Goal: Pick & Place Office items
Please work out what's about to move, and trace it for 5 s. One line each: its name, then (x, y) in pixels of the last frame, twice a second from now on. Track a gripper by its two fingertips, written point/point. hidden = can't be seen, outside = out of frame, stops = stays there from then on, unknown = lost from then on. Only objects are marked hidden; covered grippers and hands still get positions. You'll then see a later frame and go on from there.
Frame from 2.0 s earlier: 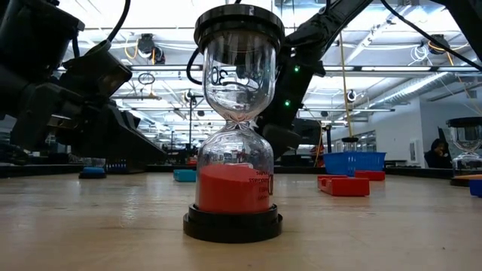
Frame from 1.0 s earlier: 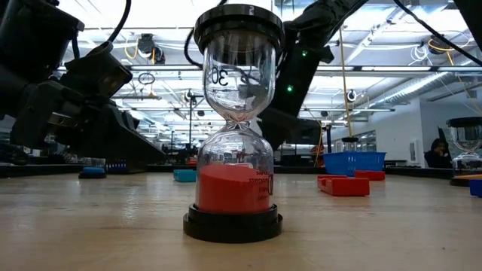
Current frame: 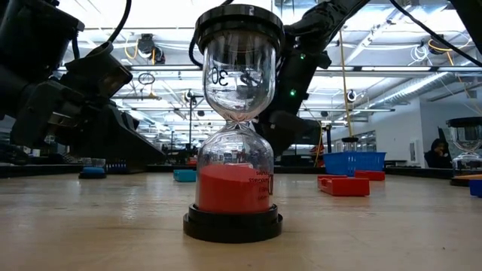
small purple and white stamp: hidden hidden hidden (271, 148) (294, 154) (306, 164) (315, 172) (315, 171) (334, 146) (407, 69) hidden
robot's right gripper: (259, 165)/(255, 159) (269, 177)/(264, 170) (265, 177)/(262, 173) (278, 148)/(279, 148) (299, 161)/(305, 160) (315, 177)/(322, 175) (311, 144)/(321, 145) (307, 176)/(315, 172) (314, 159)/(318, 159) (438, 59)/(442, 71) outside

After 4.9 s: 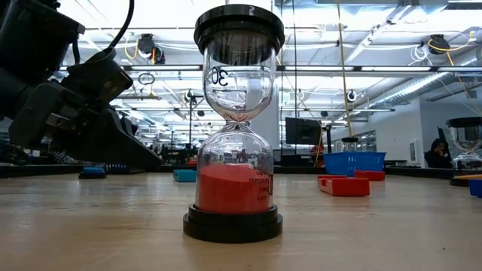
robot's left gripper: (159, 163)/(158, 163) (159, 163)/(158, 163) (159, 163)/(158, 163) (159, 163)/(158, 163) (159, 163)/(158, 163) (159, 163)/(158, 163) (165, 154)/(164, 154) (175, 130)/(174, 129) (154, 84)/(153, 82) (131, 70)/(130, 69) (141, 58)/(140, 56)
robot's right gripper: outside outside outside outside outside (476, 53)/(475, 53) (301, 38)/(301, 39) (276, 15)/(276, 16) (276, 15)/(276, 15) (276, 15)/(276, 15) (288, 46)/(288, 46)

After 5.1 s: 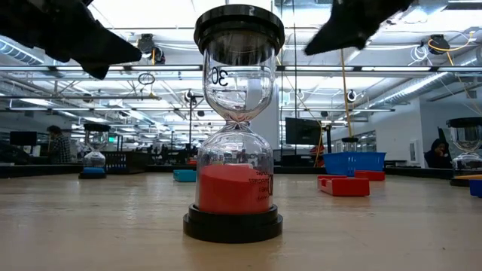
hourglass with orange sand: (468, 152) (468, 152) (468, 152) (468, 152) (453, 148) (391, 139) (366, 150) (361, 152) stops
robot's left gripper: (141, 54)/(140, 53) (138, 85)/(136, 84) (140, 94)/(138, 93) (139, 94)/(138, 93) (139, 94)/(138, 94) (149, 98)/(147, 97) stops
robot's right gripper: (304, 52)/(304, 52) (429, 97)/(436, 95) (454, 114)/(462, 107) (473, 145)/(476, 135) (459, 145)/(461, 140) (378, 133)/(384, 134) (353, 146)/(357, 146) (342, 126)/(350, 128) (350, 100)/(354, 101) (362, 93)/(364, 95) (361, 96)/(369, 102)

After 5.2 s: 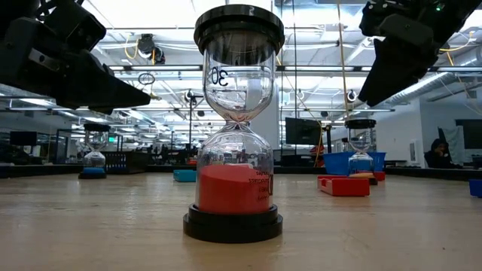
hourglass with orange sand: (361, 152) (361, 152) (361, 152) (361, 152) (350, 128) (344, 126) (344, 146) (343, 153) stops
robot's right gripper: (360, 99)/(369, 105) (351, 93)/(361, 100) (344, 116)/(357, 116) (348, 143)/(358, 144) (332, 115)/(340, 118) (336, 116)/(348, 117) (334, 137)/(346, 137) (331, 145)/(345, 145) (328, 132)/(345, 132) (320, 97)/(324, 98) (307, 76)/(307, 76)

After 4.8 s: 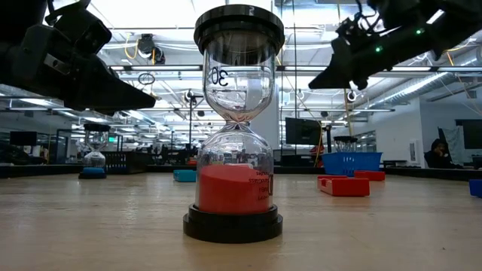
robot's left gripper: (154, 101)/(153, 101) (156, 96)/(155, 95) (162, 99)/(161, 98) (170, 114)/(170, 114) (169, 101)/(168, 101) (169, 105)/(169, 105) (174, 116)/(178, 110) (177, 123)/(189, 113) (183, 122)/(202, 114) (197, 156)/(221, 156) (179, 171)/(204, 175)
robot's right gripper: (310, 85)/(310, 85) (310, 66)/(310, 67) (311, 68)/(311, 68) (311, 64)/(311, 64) (309, 57)/(309, 57) (293, 58)/(293, 58) (282, 47)/(282, 47) (279, 48)/(279, 48) stops

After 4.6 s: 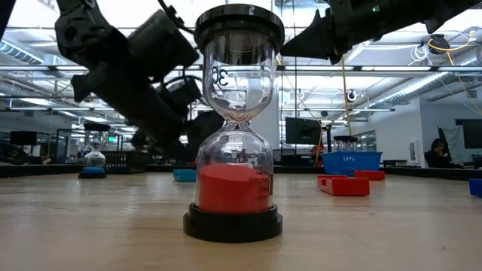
flat teal box: (187, 175) (182, 176) (178, 176) (175, 176) (171, 176) (162, 177) (155, 177) (153, 178) hidden hidden hidden
robot's left gripper: (195, 162)/(220, 163) (176, 171)/(201, 176) (172, 161)/(187, 166) (177, 167)/(168, 180) (186, 176)/(174, 183) (171, 187)/(162, 191) (163, 178)/(154, 185) (152, 181)/(141, 187) (149, 117)/(148, 117) (129, 117)/(138, 119) (129, 142)/(139, 145)

